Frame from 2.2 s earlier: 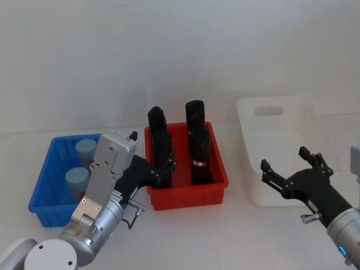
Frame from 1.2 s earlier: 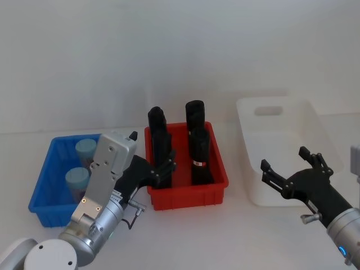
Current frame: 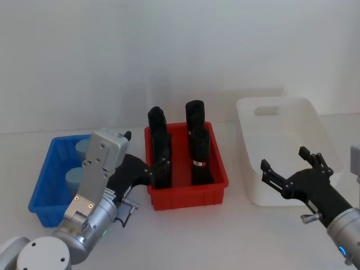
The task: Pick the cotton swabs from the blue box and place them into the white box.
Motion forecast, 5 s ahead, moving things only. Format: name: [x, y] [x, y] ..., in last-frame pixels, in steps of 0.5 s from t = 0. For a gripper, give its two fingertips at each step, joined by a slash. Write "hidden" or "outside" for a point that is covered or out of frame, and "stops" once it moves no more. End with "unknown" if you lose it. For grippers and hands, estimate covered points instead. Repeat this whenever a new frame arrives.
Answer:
cotton swab jar with light blue lid: [79, 185] [79, 185] [79, 185] [79, 185] [79, 185] [79, 185] [80, 185] [83, 173] [92, 155] [115, 143] [136, 138]
robot's left gripper: [129, 136]/[165, 153] [102, 139]/[138, 151] [75, 145]/[109, 154] [62, 155]/[95, 161] [60, 164]/[92, 170] [62, 171]/[93, 175] [67, 174]/[90, 177] [68, 164]/[89, 167] [78, 139]/[100, 145] [103, 124]/[123, 133] [134, 117]/[153, 128]

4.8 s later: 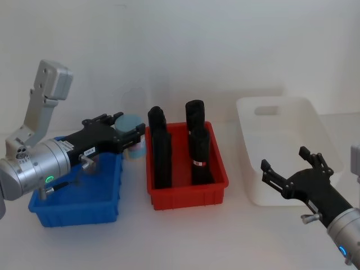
cotton swab jar with light blue lid: [131, 138] [144, 137] [156, 137] [162, 137] [163, 137] [162, 137] [160, 137] [158, 137] [161, 136] [172, 135] [208, 130]
robot's left gripper: [120, 119]/[140, 129] [145, 115]/[163, 128] [153, 115]/[170, 128] [155, 115]/[172, 128] [155, 115]/[173, 128] [156, 115]/[173, 128] [156, 115]/[173, 128] [155, 115]/[173, 128] [151, 112]/[177, 132] stops
robot's right gripper: [263, 163]/[300, 150] [263, 163]/[300, 150] [251, 165]/[287, 149] [220, 170]/[252, 147] [177, 171]/[207, 143] [161, 161]/[191, 136] [149, 156]/[179, 132] [144, 152]/[162, 136] [140, 152]/[159, 135] [152, 151]/[171, 134] [192, 143]/[212, 129]

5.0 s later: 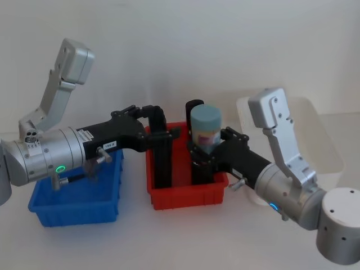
cotton swab jar with light blue lid: [206, 130] [238, 129] [270, 128] [290, 143] [285, 177] [283, 179] stops
robot's right gripper: [189, 143]/[210, 130] [237, 134]/[259, 124] [275, 132]/[297, 126] [273, 139]/[293, 133] [263, 142]/[293, 133] [264, 130]/[295, 119] [268, 119]/[301, 109] [269, 116]/[303, 105] [270, 115]/[303, 104] [270, 115]/[303, 104] [270, 117]/[303, 107]

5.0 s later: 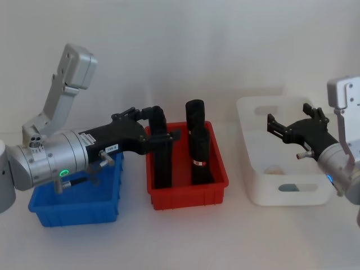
robot's left gripper: [150, 114]/[177, 134] [146, 121]/[176, 142] [141, 128]/[174, 147] [137, 134]/[172, 152] [135, 137]/[171, 154] stops
robot's right gripper: [270, 118]/[303, 107] [268, 133]/[303, 122] [266, 150]/[302, 138] [264, 163]/[300, 150] [264, 163]/[300, 150] [261, 164]/[297, 150] [247, 163]/[281, 148] [228, 160]/[258, 143] [202, 157]/[228, 140] [188, 155]/[212, 138] [183, 151]/[199, 140]

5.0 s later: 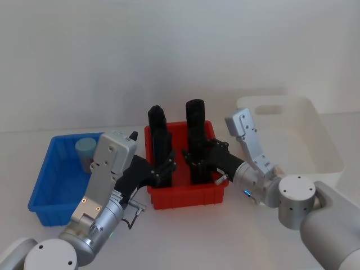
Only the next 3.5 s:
cotton swab jar with light blue lid: [281, 179] [281, 179] [281, 179] [281, 179] [282, 179] [286, 179] [288, 179] [290, 178]
black bag roll with red label: [199, 156] [199, 150] [214, 126] [247, 110] [272, 114] [260, 140] [259, 145] [258, 149]
robot's right gripper: [183, 151]/[199, 140] [186, 140]/[196, 133] [203, 115]/[214, 109] [238, 95]/[250, 90] [269, 97]/[283, 92] [266, 108]/[294, 99] [265, 111]/[298, 100] [265, 112]/[298, 101]

